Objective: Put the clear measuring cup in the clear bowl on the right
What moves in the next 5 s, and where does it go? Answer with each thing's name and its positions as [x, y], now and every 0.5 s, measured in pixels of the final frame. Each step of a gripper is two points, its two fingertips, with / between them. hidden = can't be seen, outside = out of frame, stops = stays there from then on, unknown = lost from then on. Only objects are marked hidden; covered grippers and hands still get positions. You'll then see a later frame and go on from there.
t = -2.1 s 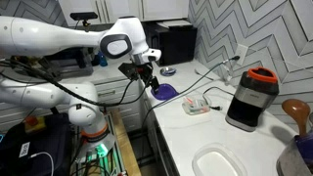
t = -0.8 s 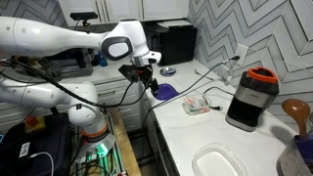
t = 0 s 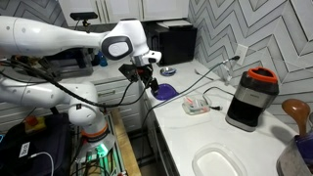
gripper: [157, 96]/[149, 89] [168, 101]/[162, 92] [187, 103]/[184, 93] [192, 101]/[188, 91] [191, 101]/[188, 91] [191, 100]/[188, 91] [191, 101]/[189, 95] [197, 103]/[194, 97] [198, 106]/[194, 101] [197, 111]/[194, 107] [198, 108]/[194, 104]

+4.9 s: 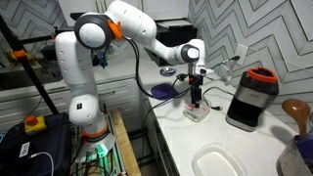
clear measuring cup: [203, 105] [204, 105] [204, 105] [204, 105] [204, 106] [204, 107] [208, 104] [215, 105] [214, 133] [210, 150] [210, 158]
gripper: [197, 108]/[194, 105] [202, 109]/[196, 105] [204, 113]/[197, 103] [202, 113]/[194, 102] [197, 116]/[190, 108] [193, 115]/[191, 112] [195, 110]/[195, 110] [206, 106]/[205, 106] [204, 129]/[204, 129] [195, 144]/[195, 144] [200, 147]/[199, 146]

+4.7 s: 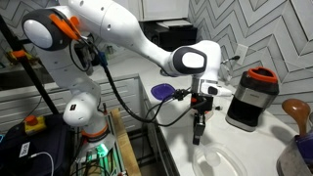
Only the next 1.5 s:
clear measuring cup: [208, 154] [212, 160] [216, 164] [219, 165]
gripper: [196, 144]/[196, 144] [201, 151]/[200, 151] [210, 164]/[209, 164] [226, 154]/[221, 150]

